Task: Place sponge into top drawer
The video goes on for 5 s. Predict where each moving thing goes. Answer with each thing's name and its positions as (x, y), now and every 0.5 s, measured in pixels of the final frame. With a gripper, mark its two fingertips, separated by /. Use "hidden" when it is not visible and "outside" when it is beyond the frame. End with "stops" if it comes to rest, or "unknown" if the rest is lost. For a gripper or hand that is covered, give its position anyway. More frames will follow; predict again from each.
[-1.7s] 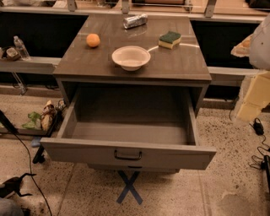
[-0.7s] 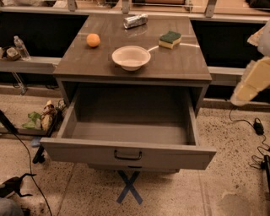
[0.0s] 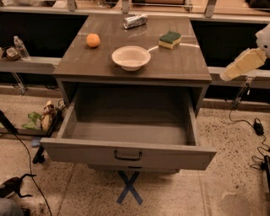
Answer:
robot gripper: (222, 77)/(256, 35) (218, 68)/(258, 31) (204, 63)/(245, 31) (187, 59)/(225, 31) (169, 55)/(205, 32) (152, 49)/(187, 30) (149, 42)/(182, 28) (149, 38)/(182, 26) (151, 38)/(178, 27) (156, 38)/(174, 29) (160, 38)/(170, 30)

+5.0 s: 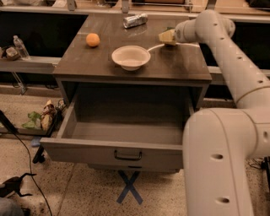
green and yellow sponge: (171, 36) (183, 31) (191, 35) (193, 46) (187, 59) (178, 67) (168, 75) (155, 90) (141, 107) (138, 112) (135, 116)
robot gripper: (160, 38)/(170, 30) (174, 36)/(182, 27) (183, 43)/(190, 32) (187, 55)/(193, 41) (185, 67)/(189, 54) (176, 75)/(180, 62) (167, 83)/(171, 70) (152, 99)/(158, 84) (138, 119)/(145, 102) (133, 123)/(141, 106) (128, 128)/(138, 110)

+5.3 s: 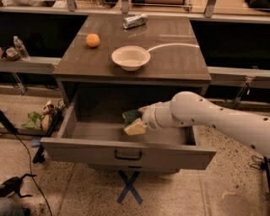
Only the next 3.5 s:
green and yellow sponge: (133, 119) (129, 121) (127, 124) (126, 126) (127, 130) (127, 132) stops
robot gripper: (125, 131)/(136, 113) (121, 132)/(132, 115) (117, 134)/(130, 116) (117, 134)/(130, 117) (120, 129)/(133, 117) (125, 123)/(136, 114) (132, 111)/(140, 105) (143, 86)/(149, 82)

